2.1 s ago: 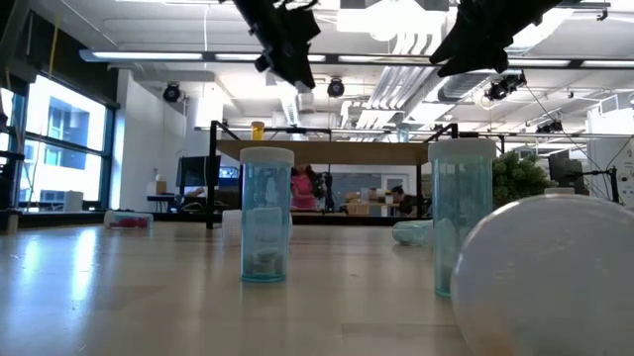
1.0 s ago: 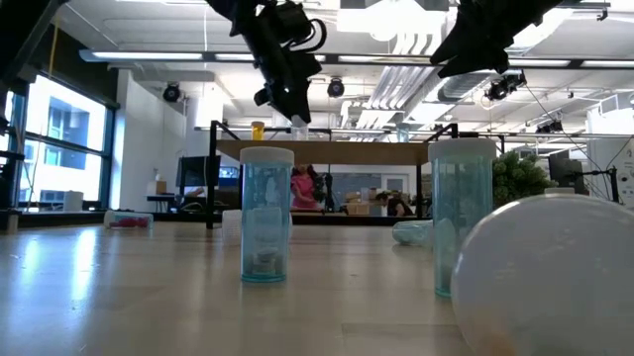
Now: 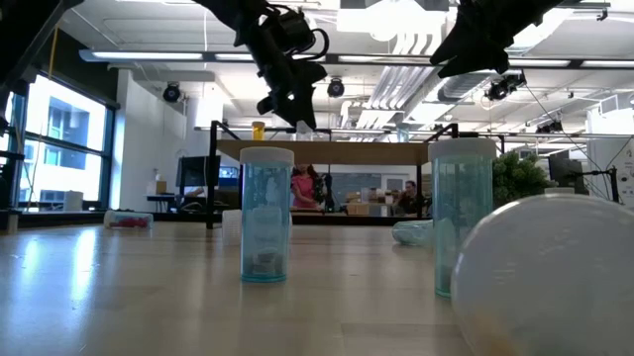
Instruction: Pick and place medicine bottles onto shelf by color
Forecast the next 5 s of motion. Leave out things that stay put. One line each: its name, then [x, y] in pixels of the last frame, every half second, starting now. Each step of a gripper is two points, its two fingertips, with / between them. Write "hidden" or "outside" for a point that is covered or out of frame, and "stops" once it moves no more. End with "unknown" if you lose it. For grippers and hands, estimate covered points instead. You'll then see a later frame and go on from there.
robot's left gripper: [304, 132]/[311, 130] [301, 136]/[311, 132] [308, 109]/[319, 103] [298, 77]/[305, 69] [304, 62]/[308, 50] [301, 70]/[302, 56] [294, 103]/[292, 90] [291, 100]/[288, 84] stops
robot's right gripper: [429, 64]/[437, 77] [429, 64]/[437, 77] [429, 63]/[436, 76] [434, 54]/[438, 69] [448, 41]/[443, 60] [475, 50]/[454, 73] outside/[460, 45] [512, 3]/[435, 58] [512, 84]/[426, 122] [498, 118]/[417, 145] [504, 102]/[418, 135]

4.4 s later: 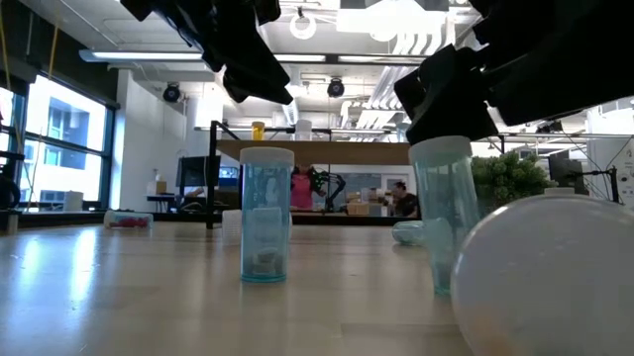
blue bottle with white cap: [451, 217] [464, 216] [477, 216] [485, 216] [474, 219] [464, 183] [455, 136] [361, 35] [356, 26] [356, 57] [355, 103]
robot's left gripper: [291, 101]/[288, 85] [291, 101]/[288, 85] [291, 101]/[288, 85] [291, 101]/[288, 85] [291, 101]/[288, 85] [290, 102]/[286, 87] [280, 102]/[275, 87] [254, 59]/[251, 44] [239, 60]/[236, 48] stops
robot's right gripper: [498, 120]/[417, 147] [502, 109]/[418, 140] [482, 127]/[410, 149] [495, 104]/[414, 133] [494, 127]/[417, 149] [495, 169]/[419, 182] [480, 157]/[433, 166] outside outside [356, 46]/[362, 49] [347, 94]/[353, 95]

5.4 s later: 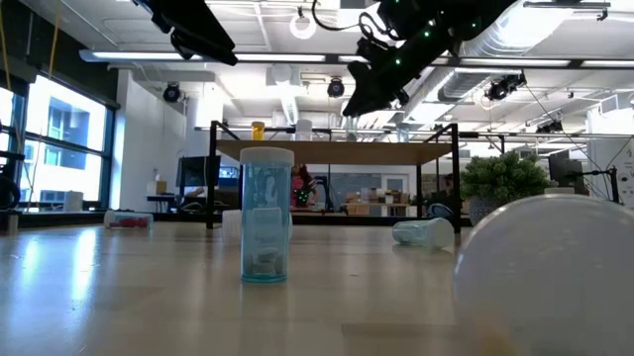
robot's left gripper: [236, 63]/[233, 51] [236, 63]/[233, 51] [236, 63]/[233, 51] [234, 64]/[232, 52] [227, 72]/[224, 60] [195, 48]/[185, 26] [132, 42]/[100, 6] [39, 43]/outside outside outside outside
robot's right gripper: [344, 114]/[350, 116] [348, 123]/[354, 125] [347, 124]/[355, 126] [346, 121]/[355, 123] [344, 95]/[351, 100] [368, 82]/[372, 89] [376, 66]/[376, 78] [380, 64]/[377, 76] stops

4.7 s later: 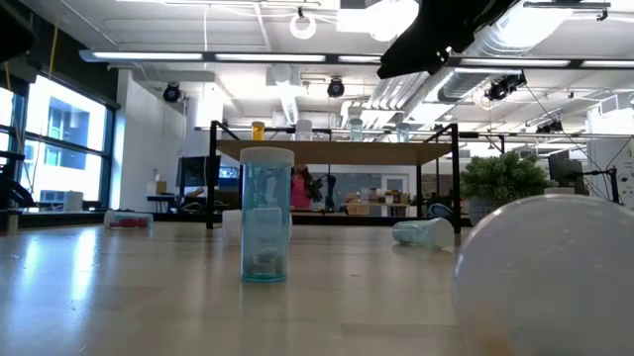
orange bottle with white cap: hidden hidden hidden hidden hidden hidden [252, 82] [252, 100] [252, 119] [253, 131] [253, 131]
robot's left gripper: outside outside outside outside [62, 145]/[16, 139] [229, 72]/[220, 69] [254, 73]/[256, 72] [257, 100]/[261, 98] [247, 117]/[252, 115] [252, 127]/[257, 125] [255, 127]/[260, 124]
robot's right gripper: [381, 64]/[378, 76] [381, 65]/[378, 76] [381, 65]/[378, 76] [381, 65]/[378, 77] [381, 63]/[379, 76] [380, 65]/[379, 78] [376, 83]/[377, 94] stops

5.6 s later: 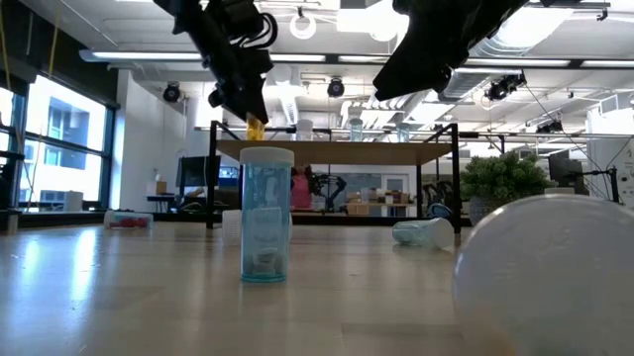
robot's left gripper: [256, 126]/[264, 123] [256, 98]/[263, 91] [229, 65]/[233, 53] [212, 110]/[213, 98] [219, 117]/[214, 99] [224, 125]/[227, 115] [224, 127]/[228, 116] [229, 120]/[234, 109] stops
robot's right gripper: [374, 87]/[376, 98] [374, 87]/[376, 98] [375, 86]/[376, 97] [382, 76]/[381, 89] [352, 45]/[350, 59] [300, 24]/[301, 39] [289, 115]/[280, 124] [243, 136]/[237, 144] [227, 171]/[222, 176] [238, 208]/[235, 206] [244, 230]/[242, 227]

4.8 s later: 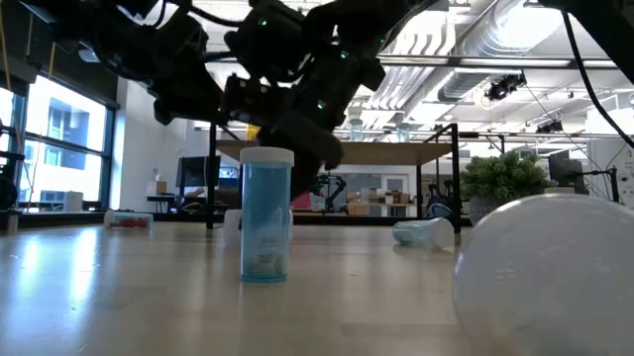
clear bottle with white cap: [259, 226] [259, 225] [262, 198] [271, 59] hidden hidden hidden hidden hidden hidden [260, 10]
robot's left gripper: [228, 122]/[233, 111] [228, 122]/[233, 111] [228, 122]/[233, 111] [229, 121]/[233, 110] [253, 65]/[251, 53] outside outside outside outside outside outside
robot's right gripper: [242, 225]/[239, 222] [246, 231]/[244, 228] [250, 200]/[247, 201] [251, 39]/[247, 51] outside outside outside outside outside outside outside

